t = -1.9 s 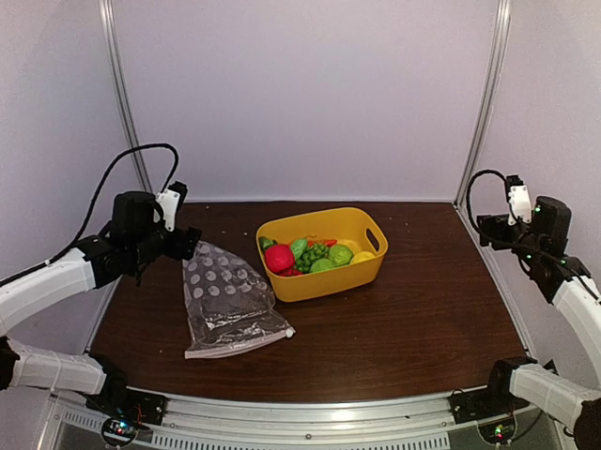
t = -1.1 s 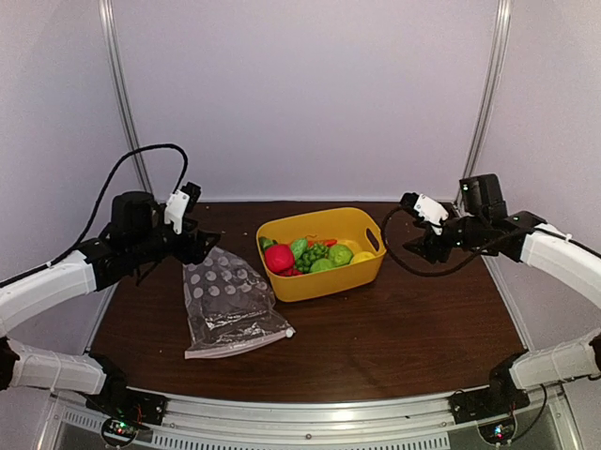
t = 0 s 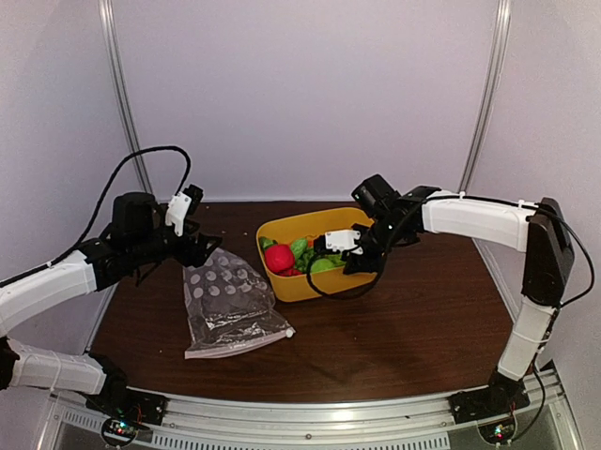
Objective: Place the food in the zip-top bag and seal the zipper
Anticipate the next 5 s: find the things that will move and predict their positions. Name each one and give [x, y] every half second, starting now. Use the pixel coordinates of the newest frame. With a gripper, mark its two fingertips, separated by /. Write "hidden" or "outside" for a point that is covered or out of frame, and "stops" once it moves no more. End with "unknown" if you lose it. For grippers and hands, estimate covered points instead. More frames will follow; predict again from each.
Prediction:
yellow plastic basket: [322, 254] [344, 245] [408, 241] stops
clear dotted zip-top bag: [230, 305] [230, 305] [230, 305] [230, 305] [230, 305] [231, 299] [234, 288] [268, 259] [300, 229] [321, 210] [321, 211]
red toy apple: [279, 259] [302, 235] [375, 218] stops
green toy pear: [340, 255] [359, 253] [421, 251] stops
bumpy green toy cucumber: [297, 249] [324, 235] [395, 228] stops
green toy grapes: [312, 257] [334, 245] [405, 239] stops
robot's left gripper: [200, 227]/[221, 241] [200, 227]/[221, 241] [209, 233]/[229, 248] [275, 299]/[285, 331] [244, 323]/[247, 351] [240, 323]/[240, 346] [242, 316]/[243, 317] [272, 258]/[272, 258] [302, 217]/[302, 218] [309, 201]/[309, 201] [305, 205]/[305, 205]
robot's right gripper: [345, 274]/[344, 261] [351, 264]/[351, 264] [396, 253]/[396, 252] [402, 231]/[415, 215] [421, 253]/[435, 240] [420, 249]/[434, 235] [421, 249]/[435, 236] [409, 214]/[423, 204] [355, 218]/[367, 206] [330, 202]/[344, 195] [337, 198]/[337, 198]

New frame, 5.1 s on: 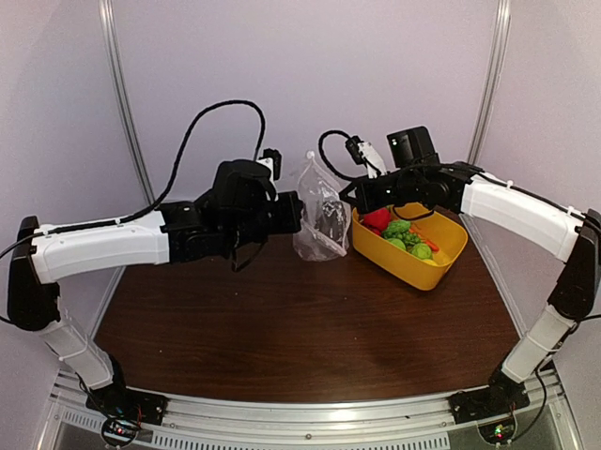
clear dotted zip-top bag: [321, 211] [309, 208] [280, 211] [290, 255] [294, 257] [292, 255] [293, 253] [296, 250] [307, 247] [312, 251] [299, 253]
red toy apple: [377, 217] [377, 217] [377, 217] [377, 217] [377, 218] [378, 217] [385, 212] [387, 200] [360, 212] [342, 218] [334, 228]
robot's left gripper: [299, 205]/[300, 204] [289, 204]/[289, 204] [252, 186]/[253, 186] [293, 259]/[293, 259] [295, 253]/[295, 253] [293, 252]/[293, 252] [292, 252]/[292, 253] [301, 240]/[301, 240] [322, 222]/[323, 222] [323, 206]/[323, 206] [325, 212]/[326, 212]
robot's right gripper: [342, 196]/[343, 196] [338, 197]/[347, 193] [390, 179]/[407, 179] [376, 195]/[395, 194] [369, 209]/[390, 210] [367, 214]/[387, 216] [368, 216]/[385, 219] [389, 186]/[405, 186] [349, 215]/[358, 210] [335, 221]/[348, 214] [324, 226]/[334, 221]

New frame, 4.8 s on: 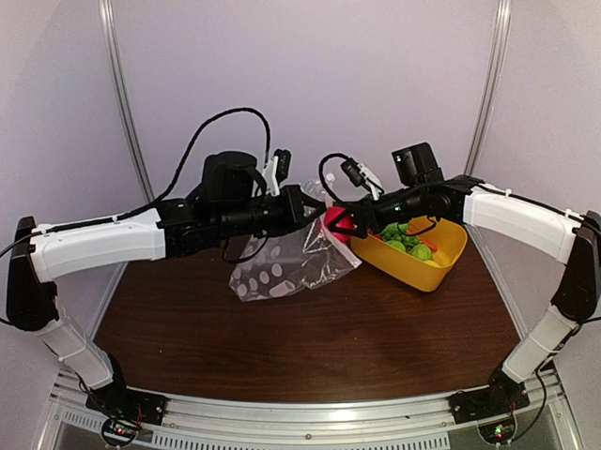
clear dotted zip-top bag: [297, 250] [303, 258] [305, 253] [303, 246] [311, 229] [302, 213] [285, 208] [300, 235] [307, 248] stops
red toy apple: [338, 224] [328, 234] [317, 243] [315, 247] [306, 240] [285, 244] [263, 252] [265, 257] stops
green toy pear: [421, 253] [421, 253] [421, 253] [421, 253] [421, 253] [421, 253] [421, 253] [421, 253] [423, 249] [426, 242] [427, 226]
robot's left gripper: [324, 209]/[325, 209] [326, 214]/[326, 214] [314, 221]/[315, 221] [312, 222]/[312, 222] [276, 202]/[276, 202] [280, 194]/[281, 194] [272, 182]/[272, 182] [313, 236]/[313, 236] stops
robot's right gripper: [329, 227]/[342, 219] [315, 238]/[325, 232] [329, 229]/[346, 212] [337, 236]/[350, 230] [349, 192]/[350, 192] [344, 199]/[348, 198] [400, 173]/[415, 171] [415, 235]/[433, 230] [414, 256]/[433, 251] [417, 254]/[433, 250] [429, 221]/[445, 216]

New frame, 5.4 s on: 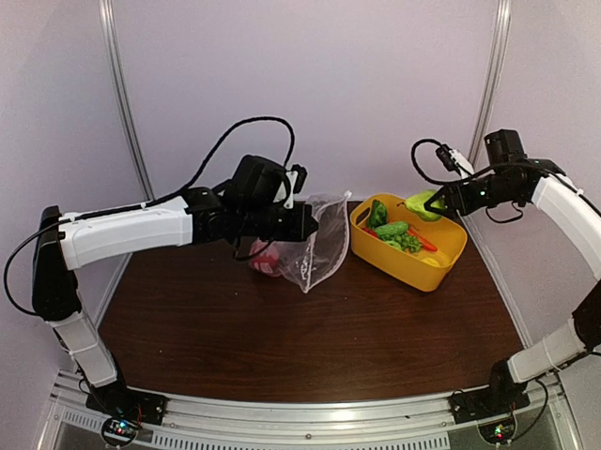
clear dotted zip-top bag: [305, 242] [313, 239] [322, 237] [324, 235] [323, 241] [321, 256] [319, 255] stops
red toy apple: [266, 258] [277, 261] [290, 265] [291, 265] [290, 276] [283, 298] [283, 302] stops
green toy pear: [425, 205] [387, 206] [354, 215] [352, 218] [342, 217] [309, 263] [298, 285] [299, 288] stops
robot's left gripper: [316, 226]/[316, 226] [322, 215]/[322, 215] [330, 212]/[331, 212] [334, 208]/[334, 208] [337, 207]/[337, 207] [339, 208]/[339, 208] [328, 218]/[329, 218] [317, 218]/[317, 218] [314, 222]/[314, 222] [314, 225]/[314, 225] [312, 227]/[313, 227]
robot's right gripper: [426, 207]/[438, 202] [375, 215]/[382, 204] [358, 221]/[364, 209] [357, 224]/[368, 212] [345, 224]/[356, 210] [334, 228]/[349, 210] [357, 213]/[372, 191] [410, 212]/[427, 199] [406, 221]/[420, 213] [396, 224]/[409, 217] [396, 232]/[403, 229]

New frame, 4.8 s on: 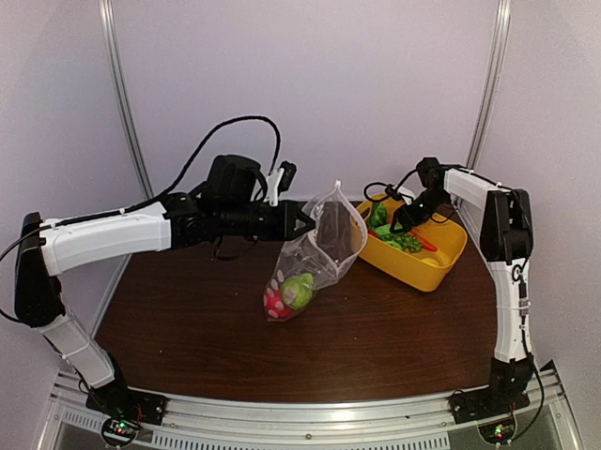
bumpy green toy cucumber: [391, 231] [392, 229] [415, 214] [406, 208] [369, 229] [338, 243] [320, 270] [311, 275] [306, 279] stops
robot's left gripper: [313, 225]/[314, 225] [313, 227]/[313, 227] [317, 228]/[317, 228] [328, 226]/[328, 226] [331, 224]/[332, 224] [333, 223]/[334, 223] [330, 222]/[330, 222] [324, 221]/[324, 221] [325, 233]/[326, 233] stops
robot's right gripper: [393, 231]/[404, 226] [400, 232]/[406, 229] [429, 208]/[436, 203] [426, 215]/[429, 205] [386, 232]/[390, 223] [353, 243]/[356, 229] [346, 244]/[351, 221] [402, 180]/[415, 166] [409, 224]/[421, 217] [407, 239]/[419, 229] [402, 236]/[412, 226]

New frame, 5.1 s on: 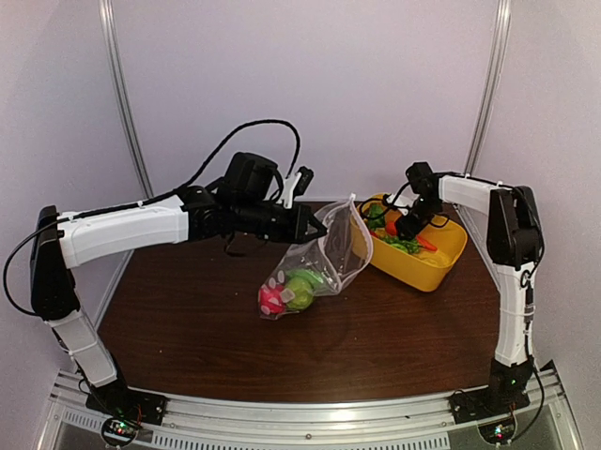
red toy apple: [273, 299] [272, 299] [271, 299] [269, 298] [269, 298] [269, 298] [270, 297] [275, 296] [284, 296] stops
green toy pear: [298, 293] [297, 294] [296, 294] [295, 294] [296, 293] [297, 292] [296, 292] [300, 292] [309, 292] stops
bumpy green toy cucumber: [304, 279] [304, 281] [303, 281] [302, 280] [303, 279] [303, 278] [303, 278] [306, 277] [314, 276] stops
green toy grapes: [402, 244] [401, 245] [403, 238] [409, 219] [410, 197] [372, 222] [359, 237] [346, 248] [341, 252] [335, 260] [325, 272]
robot's left gripper: [325, 233]/[325, 233] [324, 236]/[325, 236] [323, 240]/[323, 240] [324, 237]/[324, 237] [329, 233]/[330, 233] [331, 230]/[331, 230] [333, 228]/[334, 228] [341, 226]/[341, 225] [343, 223]/[343, 223] [334, 226]/[334, 226] [330, 221]/[330, 221]
robot's right gripper: [400, 238]/[410, 229] [400, 249]/[407, 242] [408, 245]/[411, 242] [420, 215]/[422, 213] [429, 187]/[431, 185] [393, 213]/[395, 210] [369, 233]/[370, 229] [353, 241]/[353, 237] [346, 234]/[347, 229] [358, 224]/[366, 200] [365, 234]/[377, 222]

